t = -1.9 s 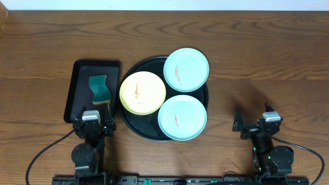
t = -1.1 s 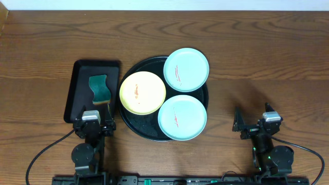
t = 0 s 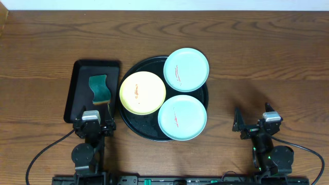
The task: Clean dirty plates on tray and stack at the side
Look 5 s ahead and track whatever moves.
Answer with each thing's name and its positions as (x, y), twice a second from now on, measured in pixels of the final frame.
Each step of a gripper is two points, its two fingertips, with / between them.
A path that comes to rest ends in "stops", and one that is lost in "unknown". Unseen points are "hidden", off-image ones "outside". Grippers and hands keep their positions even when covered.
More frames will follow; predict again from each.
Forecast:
robot's left gripper: (87, 107)/(107, 105) (87, 107)/(107, 105) (88, 107)/(108, 106) (88, 108)/(108, 106) (87, 108)/(108, 106) (82, 102)/(104, 100) (77, 89)/(100, 87) (76, 88)/(99, 86) (88, 87)/(108, 85) (72, 82)/(93, 76) (70, 83)/(91, 77)
robot's right gripper: (236, 107)/(264, 103) (236, 107)/(265, 103) (236, 107)/(265, 103) (236, 107)/(265, 103) (237, 106)/(266, 102) (239, 104)/(269, 100) (239, 94)/(269, 89) (233, 76)/(260, 73) (214, 64)/(233, 64) (169, 72)/(180, 72) (163, 87)/(168, 87)

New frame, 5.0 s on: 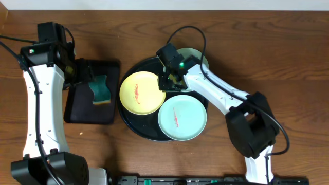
green sponge: (100, 89) (100, 89) (100, 89) (100, 89) (100, 89) (99, 89) (105, 83) (117, 82) (132, 88) (147, 95) (129, 87)
robot's left gripper: (70, 83)/(91, 77) (70, 83)/(91, 77) (73, 83)/(93, 78) (91, 86)/(103, 84) (97, 90)/(105, 89) (100, 89)/(101, 89) (94, 75)/(96, 74) (128, 84)/(129, 84) (133, 92)/(134, 92) (148, 94)/(149, 94) (128, 89)/(129, 89)

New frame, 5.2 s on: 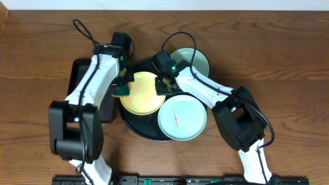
green sponge: (122, 84) (97, 83) (87, 87) stops
yellow plate: (142, 93) (139, 95) (140, 90) (142, 82) (145, 74) (145, 71) (156, 68) (168, 65) (193, 72) (220, 82) (235, 90)
robot's left gripper: (120, 82)/(121, 82) (92, 79)/(93, 79) (82, 83)/(83, 83) stops
robot's right gripper: (165, 91)/(165, 91) (160, 90)/(160, 90) (159, 79)/(159, 79) (161, 74)/(161, 74) (166, 63)/(166, 63) (166, 62)/(166, 62) (162, 82)/(162, 82) (183, 63)/(183, 63) (257, 62)/(257, 62) (263, 86)/(263, 86) (258, 97)/(258, 97)

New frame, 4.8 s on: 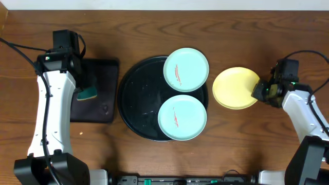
green sponge: (87, 87) (87, 87) (87, 87) (87, 87) (87, 87) (88, 86) (94, 82) (116, 76) (137, 81) (143, 86) (146, 87)
mint green plate: (186, 70) (186, 70) (186, 70) (186, 70) (184, 70) (166, 75) (154, 84) stops
robot's left gripper: (82, 83)/(83, 83) (82, 83)/(83, 83) (82, 83)/(83, 82) (82, 82)/(83, 82) (82, 82)/(83, 82) (83, 82)/(84, 82) (86, 79)/(87, 79) (116, 73)/(117, 73) (138, 79)/(139, 78) (142, 84)/(143, 84) (153, 85)/(154, 85)
robot's right gripper: (259, 93)/(259, 93) (256, 98)/(258, 99) (238, 62)/(244, 64) (202, 63)/(209, 63) (204, 66)/(205, 66) (190, 69)/(190, 69) (175, 80)/(175, 80) stops

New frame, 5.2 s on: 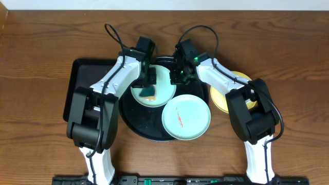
green sponge: (148, 87) (146, 88) (151, 86) (137, 83) (115, 78) (100, 80) stops
mint green plate: (153, 86) (153, 86) (153, 86) (153, 86) (154, 82) (158, 73) (167, 63) (175, 54) (162, 70) (174, 67) (206, 75)
robot's left gripper: (145, 84)/(146, 84) (147, 85)/(149, 85) (149, 84)/(151, 84) (137, 81)/(138, 81) (100, 75)/(101, 75) (95, 76)/(97, 76) stops
robot's right gripper: (173, 81)/(173, 81) (174, 81)/(174, 81) (174, 81)/(174, 81) (174, 81)/(174, 81) (175, 81)/(175, 81) (176, 64)/(176, 64) (178, 59)/(178, 59) (186, 53)/(186, 53) (169, 72)/(169, 72) (202, 59)/(202, 59) (280, 72)/(280, 72)

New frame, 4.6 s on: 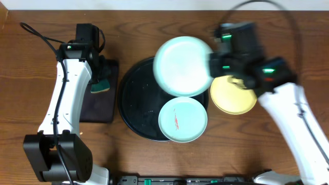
green sponge: (100, 80) (100, 80) (100, 80) (100, 80) (100, 80) (100, 80) (100, 80) (100, 80) (106, 80) (113, 80) (128, 84)
mint green plate: (184, 66) (209, 76) (234, 87) (238, 91) (234, 92) stops
mint green plate: (182, 120) (182, 120) (182, 120) (182, 120) (182, 120) (182, 120) (174, 112) (163, 102) (160, 99) (159, 96) (158, 95)
robot's left gripper: (95, 76)/(97, 76) (95, 76)/(97, 76) (95, 77)/(97, 76) (95, 77)/(97, 76) (95, 77)/(97, 76) (95, 77)/(97, 76) (95, 77)/(97, 76) (95, 77)/(97, 76) (98, 77)/(99, 76) (107, 77)/(108, 76) (129, 77)/(130, 77)
robot's right gripper: (214, 60)/(214, 60) (281, 75)/(281, 75) (266, 94)/(266, 94) (253, 99)/(258, 102) (227, 91)/(236, 93) (203, 114)/(210, 114) (202, 116)/(202, 116) (185, 98)/(185, 98) (179, 88)/(180, 88) (179, 91)/(179, 91) (179, 91)/(179, 91)

